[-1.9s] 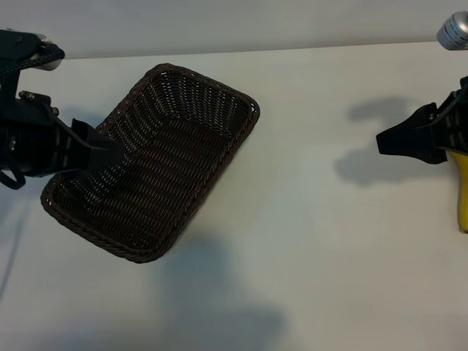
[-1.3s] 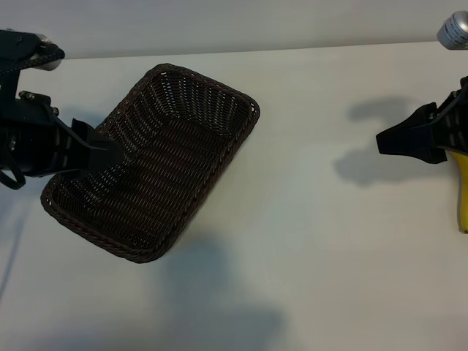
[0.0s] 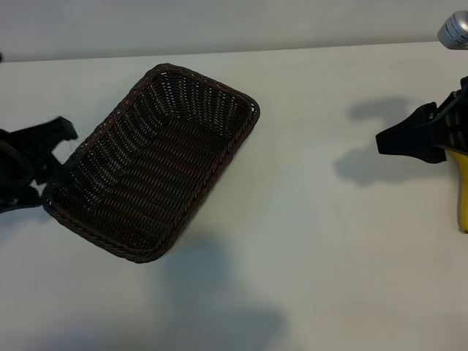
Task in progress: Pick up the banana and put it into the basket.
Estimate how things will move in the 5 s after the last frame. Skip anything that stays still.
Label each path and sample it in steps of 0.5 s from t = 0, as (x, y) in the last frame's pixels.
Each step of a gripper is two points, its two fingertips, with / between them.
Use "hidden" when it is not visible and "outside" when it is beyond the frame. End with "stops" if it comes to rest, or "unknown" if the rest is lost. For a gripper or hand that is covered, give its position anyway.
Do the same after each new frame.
dark brown wicker basket: (151, 162) (151, 162) (151, 162) (151, 162) (151, 162) (151, 162) (153, 160) (163, 161) (177, 165) (192, 160) (212, 121)
robot's left gripper: (39, 195)/(69, 177) (37, 220)/(66, 196) (42, 237)/(67, 210) (50, 232)/(72, 204) (64, 235)/(85, 208) (76, 238)/(96, 214) (83, 240)/(100, 220) (89, 233)/(98, 221) (99, 223)/(107, 214) (107, 220)/(116, 213) (111, 152)/(121, 147)

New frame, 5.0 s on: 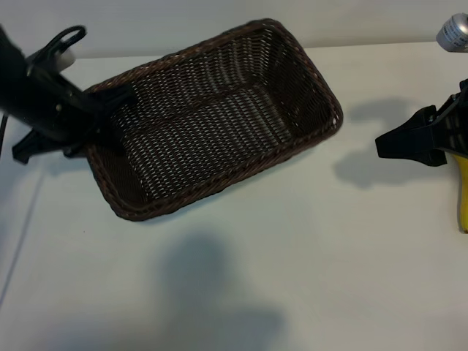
dark brown wicker basket: (212, 121) (229, 141) (245, 160) (256, 165) (262, 165) stops
robot's left gripper: (111, 152)/(121, 147) (133, 139)/(143, 137) (158, 155)/(167, 154) (177, 160)/(186, 158) (178, 162)/(187, 160) (174, 164)/(191, 162) (151, 145)/(180, 143) (113, 119)/(145, 122) (32, 102)/(68, 106) outside outside

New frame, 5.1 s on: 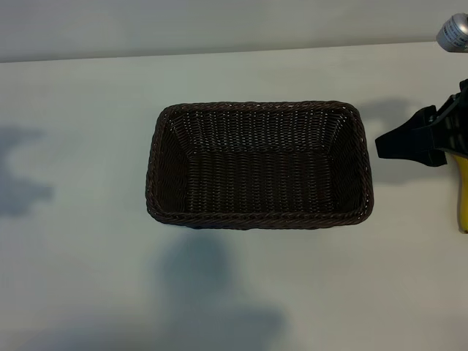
robot's right gripper: (383, 148)/(411, 142) (383, 148)/(411, 142) (383, 148)/(411, 142) (383, 148)/(411, 142) (383, 148)/(411, 141) (396, 122)/(428, 119) (421, 92)/(456, 88) (459, 124)/outside outside (467, 160)/outside (459, 174)/outside

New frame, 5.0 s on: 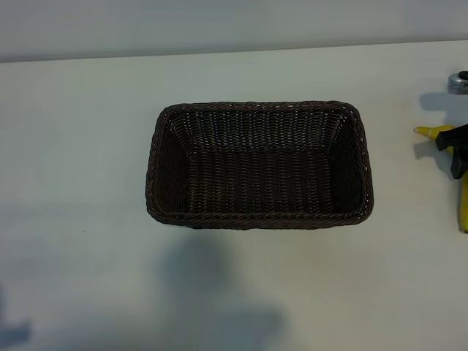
yellow banana: (463, 168) (463, 168) (464, 172) (467, 128) (467, 100) (391, 92) (301, 130) (263, 134) (246, 134) (248, 156) (249, 163)
robot's right gripper: (459, 174)/outside (456, 180)/outside (462, 183)/outside outside outside (385, 102)/(410, 93) (298, 139)/(318, 124) (263, 142)/(271, 118) (247, 140)/(252, 116) (249, 167)/(253, 145) (249, 171)/(256, 144)

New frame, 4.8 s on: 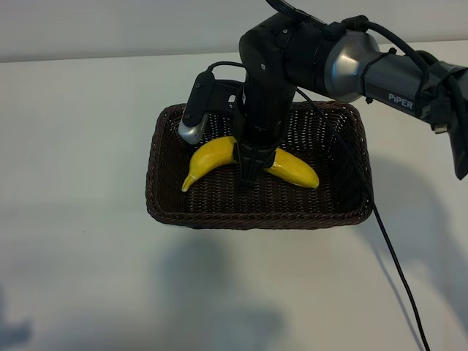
yellow banana: (249, 161) (250, 168) (252, 175) (253, 178) stops
robot's right gripper: (249, 169)/(254, 147) (251, 175)/(261, 143) (254, 148)/(269, 117) (305, 94)/(332, 73) (385, 69)/(421, 63) outside outside outside outside outside outside

